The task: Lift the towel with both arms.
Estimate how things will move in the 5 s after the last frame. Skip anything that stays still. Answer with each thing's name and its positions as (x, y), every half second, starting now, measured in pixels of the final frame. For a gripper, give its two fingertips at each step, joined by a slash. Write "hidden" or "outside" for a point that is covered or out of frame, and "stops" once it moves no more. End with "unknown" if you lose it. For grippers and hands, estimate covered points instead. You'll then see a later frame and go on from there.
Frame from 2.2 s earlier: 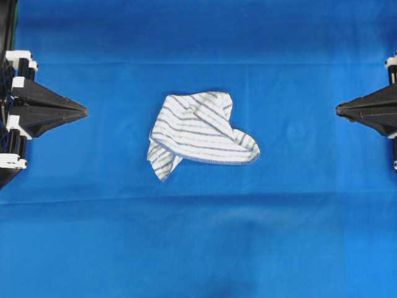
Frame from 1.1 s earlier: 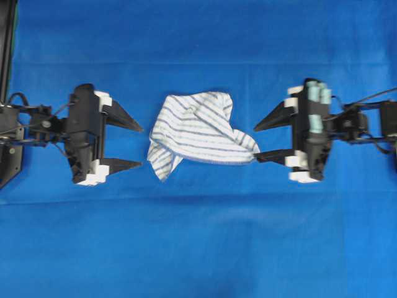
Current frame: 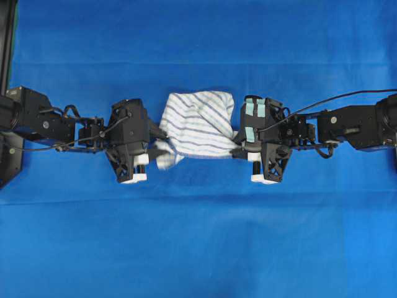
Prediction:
white towel with blue stripes: (197, 128) (196, 130) (200, 114) (208, 90) (216, 101) (225, 111) (230, 118) (230, 118) (230, 118) (229, 117) (225, 117)
robot's left gripper: (164, 145)/(164, 160) (165, 147)/(165, 152) (167, 122)/(167, 128) (151, 62)/(152, 69) (143, 29)/(144, 38) (142, 3)/(144, 55) (156, 39)/(156, 105) (180, 89)/(182, 139) (191, 117)/(193, 158) (198, 127)/(199, 165) (191, 145)/(192, 149)
robot's right gripper: (231, 159)/(232, 137) (233, 148)/(234, 136) (245, 111)/(246, 96) (268, 53)/(271, 34) (280, 17)/outside (277, 39)/outside (265, 77)/(274, 16) (266, 127)/(273, 83) (257, 163)/(263, 124) (256, 170)/(261, 134) (259, 156)/(261, 145)

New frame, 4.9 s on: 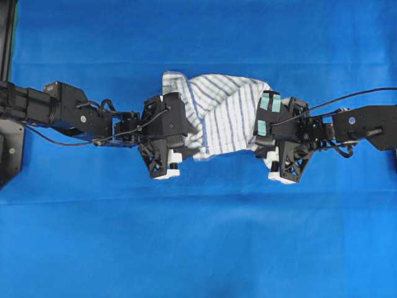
white towel with blue stripes: (227, 116) (220, 118) (220, 131) (216, 88) (208, 67) (208, 63) (204, 89) (200, 113) stops
robot's left gripper: (193, 138)/(194, 156) (188, 142)/(189, 145) (183, 117)/(183, 121) (153, 76)/(153, 82) (120, 22)/(120, 29) (117, 15)/(118, 23) outside/(103, 47) (137, 36)/(142, 92) (150, 86)/(154, 129) (157, 104)/(161, 142) (163, 108)/(167, 145)
robot's right gripper: (257, 162)/(261, 139) (259, 154)/(261, 143) (250, 121)/(253, 107) (262, 61)/(266, 42) (273, 22)/outside (279, 7)/outside (270, 35)/outside (254, 87)/(265, 29) (243, 129)/(252, 84) (233, 147)/(238, 108) (229, 152)/(235, 116)

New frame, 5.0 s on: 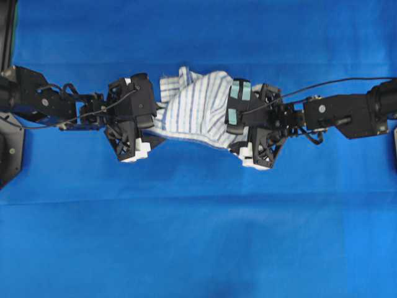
white towel with blue stripes: (200, 112) (201, 110) (203, 106) (205, 90) (205, 42) (202, 25) (190, 37) (174, 74) (170, 99) stops
robot's left gripper: (163, 108)/(167, 145) (164, 123)/(165, 130) (164, 120)/(165, 124) (156, 91)/(157, 96) (147, 43)/(147, 49) (141, 18)/(141, 25) outside/(142, 47) (143, 6)/(148, 70) (157, 80)/(160, 127) (144, 106)/(146, 146) (143, 116)/(145, 153)
robot's right gripper: (230, 152)/(235, 116) (231, 138)/(234, 122) (231, 129)/(233, 116) (245, 87)/(250, 72) (265, 24)/(271, 4) (273, 9)/outside (271, 19)/outside (265, 48)/outside (246, 108)/(256, 61) (227, 134)/(234, 95) (221, 137)/(229, 103)

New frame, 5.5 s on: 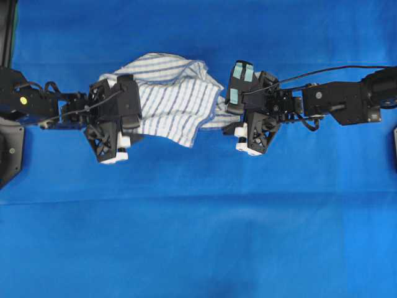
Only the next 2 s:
white towel with blue stripes: (170, 99) (169, 97) (166, 98) (172, 73) (179, 41)
robot's left gripper: (144, 118)/(146, 137) (143, 118)/(143, 121) (136, 93)/(137, 96) (124, 46)/(125, 50) (119, 3)/(119, 7)
robot's right gripper: (222, 135)/(229, 105) (225, 122)/(227, 111) (239, 85)/(243, 71) (268, 21)/(274, 4) outside

